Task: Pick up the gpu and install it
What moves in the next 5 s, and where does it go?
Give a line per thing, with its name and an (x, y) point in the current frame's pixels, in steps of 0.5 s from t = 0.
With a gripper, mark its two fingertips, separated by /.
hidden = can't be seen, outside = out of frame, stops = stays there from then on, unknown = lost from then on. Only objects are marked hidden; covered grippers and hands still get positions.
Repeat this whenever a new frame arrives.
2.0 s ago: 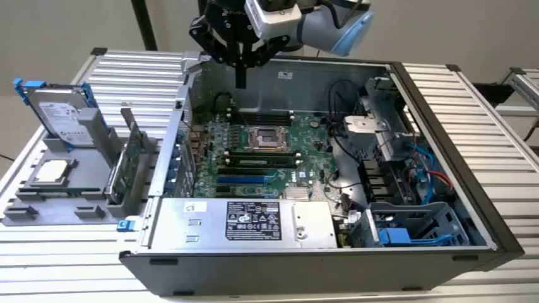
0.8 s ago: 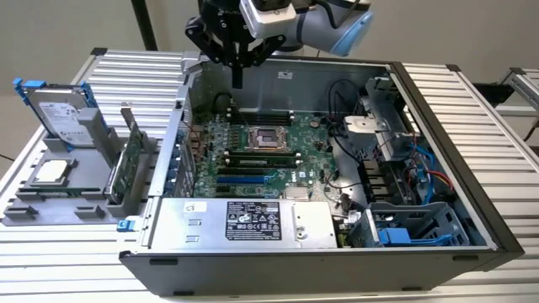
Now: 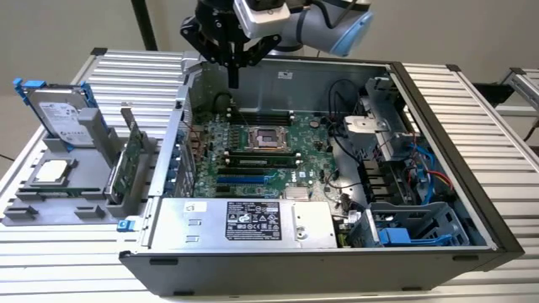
gripper: (236, 86)/(236, 86) (234, 86)/(234, 86) (232, 86)/(232, 86) (229, 86)/(229, 86) (225, 86)/(225, 86) (223, 86)/(223, 86) (219, 86)/(219, 86) (214, 85)/(214, 85) (209, 85)/(209, 85) (205, 85)/(205, 85) (201, 85)/(201, 85)

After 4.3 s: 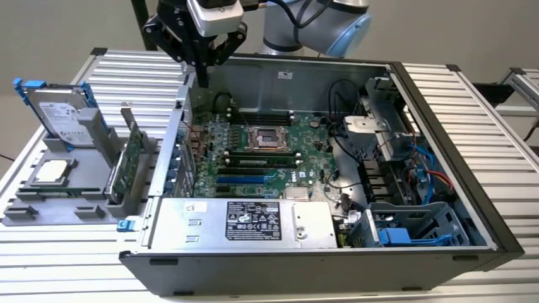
gripper: (206, 85)/(206, 85) (202, 85)/(202, 85) (199, 85)/(199, 85) (196, 85)/(196, 85) (193, 85)/(193, 85) (190, 85)/(190, 85) (187, 85)/(187, 85) (184, 85)/(184, 85) (181, 85)/(181, 85) (178, 84)/(178, 84) (175, 84)/(175, 84)

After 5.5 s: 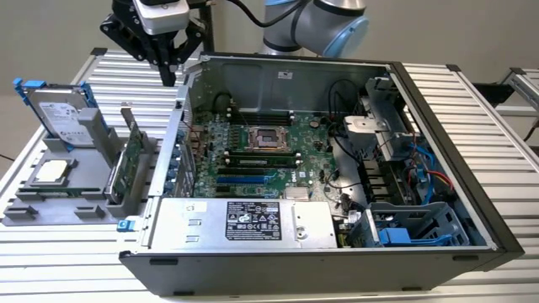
gripper: (172, 84)/(172, 84) (169, 84)/(169, 84) (167, 84)/(167, 84) (164, 84)/(164, 84) (161, 84)/(161, 84) (157, 84)/(157, 84) (151, 84)/(151, 84) (144, 84)/(144, 84) (138, 83)/(138, 83) (131, 83)/(131, 83) (124, 83)/(124, 83)

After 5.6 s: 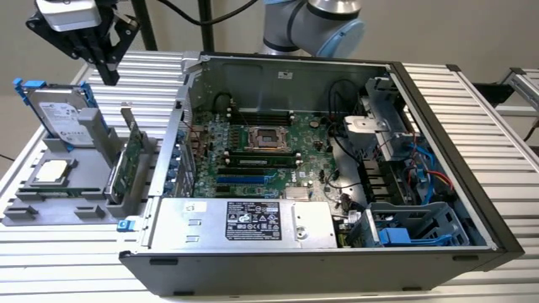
gripper: (115, 83)/(115, 83) (108, 83)/(108, 83) (103, 83)/(103, 83) (99, 83)/(99, 83) (98, 83)/(98, 83) (98, 83)/(98, 83) (98, 83)/(98, 83) (124, 77)/(63, 74) stops

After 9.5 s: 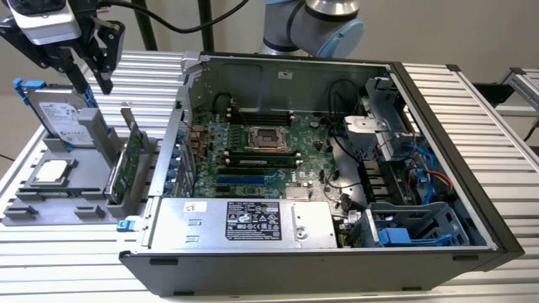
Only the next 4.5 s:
gripper: (125, 85)/(63, 84) (125, 87)/(63, 85) (125, 88)/(63, 86) (125, 89)/(63, 88) (125, 91)/(63, 89) (125, 92)/(63, 90) (126, 93)/(64, 91) (126, 94)/(64, 92) stops

